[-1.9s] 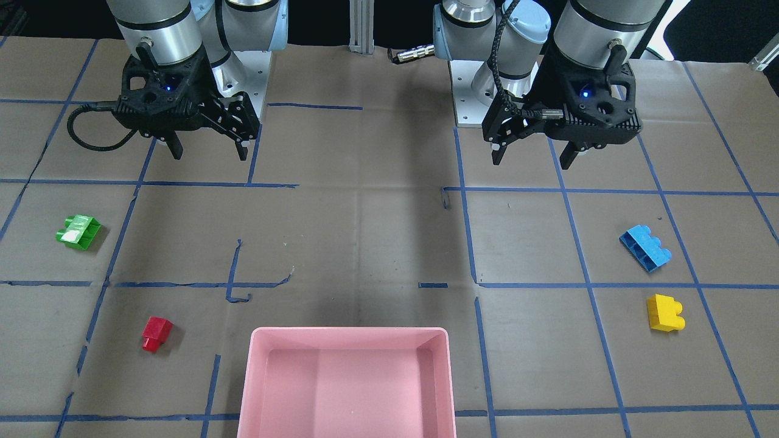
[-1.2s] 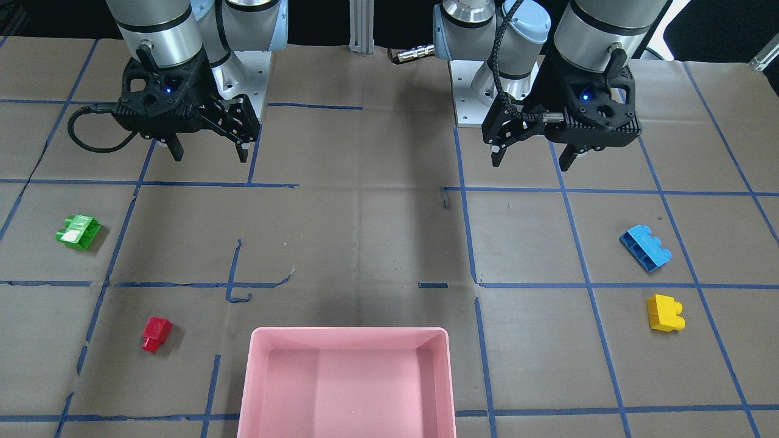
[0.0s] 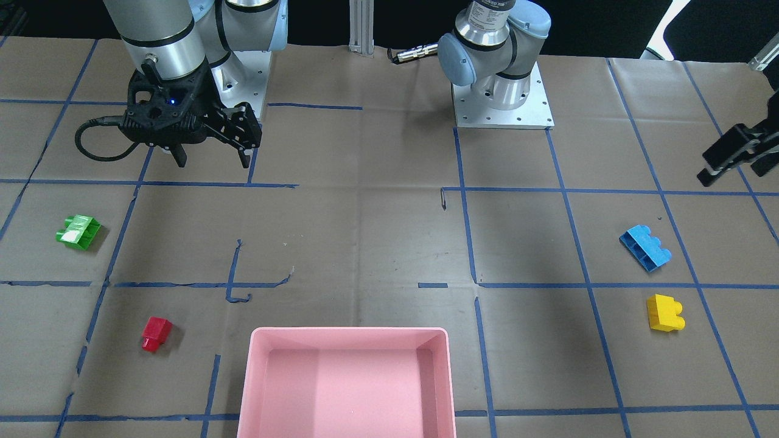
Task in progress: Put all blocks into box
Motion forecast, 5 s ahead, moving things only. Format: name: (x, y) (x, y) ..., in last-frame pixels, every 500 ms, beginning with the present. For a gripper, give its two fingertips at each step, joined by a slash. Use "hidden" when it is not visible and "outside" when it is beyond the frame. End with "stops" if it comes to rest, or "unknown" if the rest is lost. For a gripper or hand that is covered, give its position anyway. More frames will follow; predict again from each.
robot's left gripper: (749, 175)/(699, 184) (769, 173)/(728, 186) (751, 164)/(724, 190) (743, 184)/(721, 213) (708, 220)/(689, 248) (677, 236)/(660, 265) (664, 247)/(646, 274) (664, 242)/(645, 268) (659, 240)/(638, 265) stops
robot's right gripper: (244, 166)/(186, 165) (183, 182)/(122, 185) (105, 180)/(45, 183) (95, 193)/(41, 192) (76, 193)/(28, 188) (75, 204)/(28, 201) (87, 218)/(42, 215) (95, 222)/(51, 219) (102, 228)/(60, 225) (99, 230)/(57, 227) (96, 231)/(60, 229)

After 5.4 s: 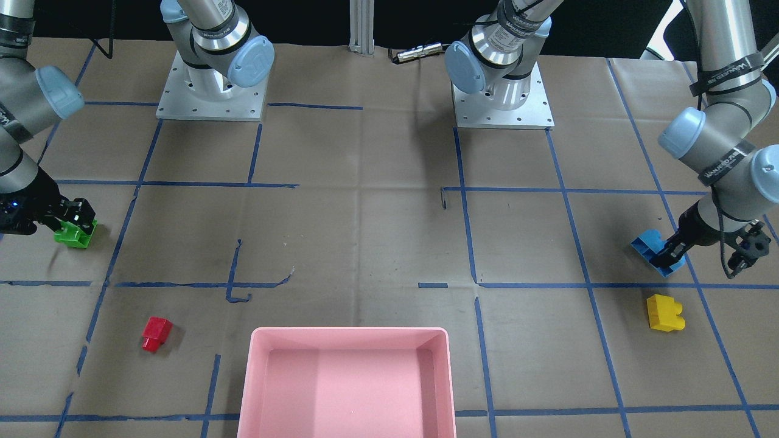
green block: (74, 231) (129, 263) (183, 294) (237, 326) (317, 356) (331, 371) (333, 385) stops
blue block: (657, 251) (669, 266) (681, 282) (692, 297) (640, 322) (590, 338) (541, 352) (496, 374) (453, 399) (410, 423) (394, 431)
robot's left gripper: (669, 245)/(654, 262) (719, 239)/(702, 258) (744, 258)/(719, 275) (717, 295)/(683, 307) (665, 325)/(626, 332) (602, 337)/(563, 341) (558, 354)/(518, 357) (502, 406)/(459, 407) (433, 423)/(391, 428) (433, 410)/(376, 422) (555, 379)/(494, 391)
robot's right gripper: (89, 230)/(60, 228) (56, 223)/(24, 223) (94, 264)/(52, 274) (249, 312)/(212, 332) (338, 341)/(305, 364) (351, 342)/(302, 377) (249, 357)/(186, 388) (148, 348)/(81, 370) (153, 337)/(96, 342) (165, 328)/(114, 325) (169, 327)/(120, 323)

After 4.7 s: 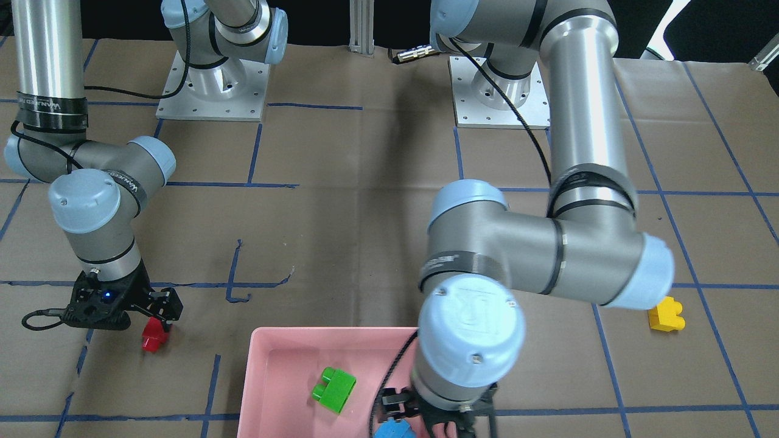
red block: (156, 333) (156, 333) (153, 334) (136, 336) (131, 336) (236, 359) (313, 394) (360, 413) (365, 408) (371, 403) (372, 402)
yellow block: (665, 313) (665, 313) (665, 313) (665, 313) (665, 313) (665, 313) (665, 313) (669, 314) (679, 318) (689, 322) (641, 338)
robot's left gripper: (458, 402)/(399, 415) (611, 360)/(551, 369) (719, 310)/(663, 311) (745, 313)/(692, 305) (718, 332)/(669, 317) (687, 337)/(644, 322) (691, 331)/(648, 317) (684, 321)/(645, 309) (678, 318)/(647, 309) (691, 323)/(662, 315) (729, 338)/(693, 329)
robot's right gripper: (166, 327)/(116, 324) (170, 328)/(122, 324) (170, 328)/(132, 325) (150, 332)/(131, 331) (131, 324)/(109, 323) (256, 350)/(233, 358) (355, 398)/(335, 410) (370, 388)/(336, 409) (352, 357)/(298, 386) (259, 251)/(193, 268) (248, 155)/(188, 166)

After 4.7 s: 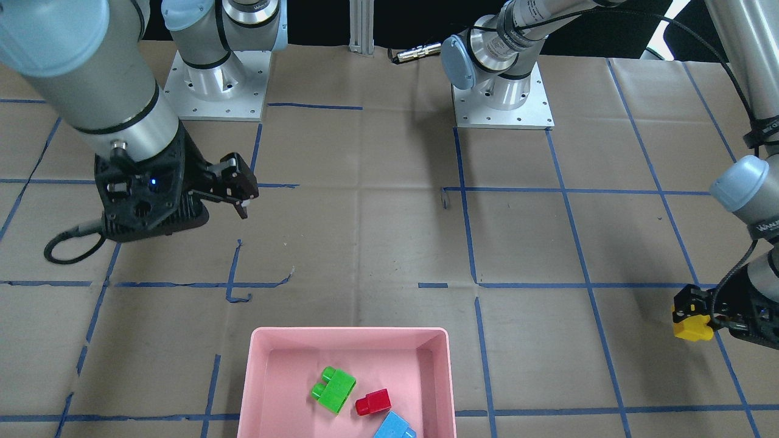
yellow block: (693, 324) (613, 346) (534, 368) (458, 389) (398, 408) (388, 405) (400, 394) (415, 381) stops
robot's left gripper: (704, 327)/(674, 318) (733, 347)/(695, 338) (639, 370)/(596, 369) (466, 377)/(424, 380) (410, 392)/(373, 395) (421, 393)/(365, 397) (485, 376)/(422, 379) (565, 299)/(501, 300) (577, 218)/(518, 218) (544, 196)/(486, 196) (544, 192)/(485, 190)
robot's right gripper: (244, 213)/(177, 228) (250, 137)/(193, 145) (236, 123)/(178, 127) (231, 122)/(172, 125) (237, 123)/(178, 128) (239, 126)/(180, 131) stops

